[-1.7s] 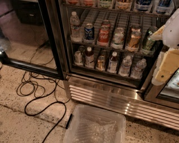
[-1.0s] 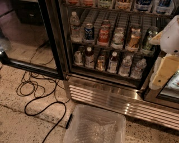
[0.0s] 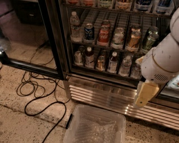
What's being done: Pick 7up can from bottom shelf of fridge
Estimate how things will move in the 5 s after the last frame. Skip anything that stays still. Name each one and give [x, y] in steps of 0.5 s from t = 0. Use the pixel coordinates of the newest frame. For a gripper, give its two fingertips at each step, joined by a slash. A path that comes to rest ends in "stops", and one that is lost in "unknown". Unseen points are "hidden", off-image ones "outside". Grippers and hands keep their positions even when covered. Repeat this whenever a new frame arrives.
robot gripper: [137, 107]/[136, 61] [134, 111]/[133, 66] [128, 118]/[127, 74] [116, 125]/[119, 84] [105, 133]/[110, 94] [102, 135]/[109, 96] [92, 137]/[104, 103] [86, 137]/[100, 107] [84, 136]/[100, 107] [83, 135]/[100, 107] [80, 132]/[101, 108]

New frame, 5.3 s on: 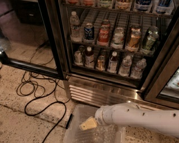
robot gripper: [80, 128]/[102, 106] [79, 128]/[101, 106] [76, 126]/[98, 107] [73, 118]/[96, 103] [70, 114]/[95, 102] [69, 113]/[94, 100] [66, 108]/[91, 98] [64, 104]/[91, 96] [61, 100]/[87, 92] [59, 94]/[84, 87] [60, 91]/[84, 84]

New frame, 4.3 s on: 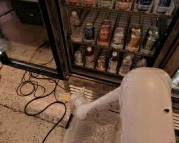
robot gripper: [59, 95]/[84, 87] [59, 92]/[84, 85] [60, 88]/[85, 82] [60, 86]/[85, 80] [59, 85]/[83, 80] [58, 83]/[82, 78] [60, 80]/[80, 77] [62, 77]/[79, 75] [64, 74]/[80, 73] [67, 72]/[81, 71] [69, 70]/[82, 70]

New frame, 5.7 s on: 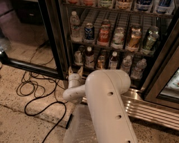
robot gripper: [70, 67]/[82, 66] [70, 63]/[82, 63] [71, 61]/[82, 61] [71, 60]/[82, 60] [71, 60]/[83, 59] [72, 59]/[83, 59] [73, 58]/[84, 57] [73, 57]/[84, 56] stops

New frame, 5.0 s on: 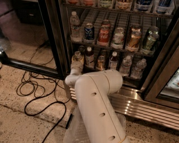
silver 7up can: [78, 58] [78, 58] [78, 58] [79, 57] [79, 57] [80, 58] [81, 59] [82, 61] [83, 64] [85, 66] [86, 69]
green and silver can: [82, 52] [82, 52] [82, 52] [82, 52] [82, 53] [81, 54] [80, 55] [79, 57] stops
robot gripper: [73, 56]/[83, 56] [73, 56]/[83, 56] [73, 56]/[83, 56] [74, 55]/[84, 55] [74, 55]/[85, 55] [75, 55]/[86, 56] [76, 56]/[87, 57] [76, 59]/[88, 59] [77, 61]/[89, 62] [79, 63]/[90, 65] [81, 65]/[92, 68]

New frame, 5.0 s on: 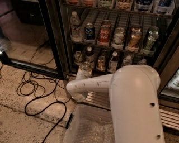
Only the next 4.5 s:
silver 7up can: [86, 69] [87, 74] [87, 78] [88, 81] [89, 85] [91, 89] [93, 94] hidden hidden hidden
robot gripper: [81, 65]/[92, 68] [81, 71]/[93, 74] [81, 75]/[93, 78] [82, 77]/[94, 81] [84, 81]/[95, 85] [85, 85]/[97, 89] [87, 90]/[99, 94] [89, 95]/[101, 99] [91, 100]/[103, 103] [93, 106]/[106, 108]

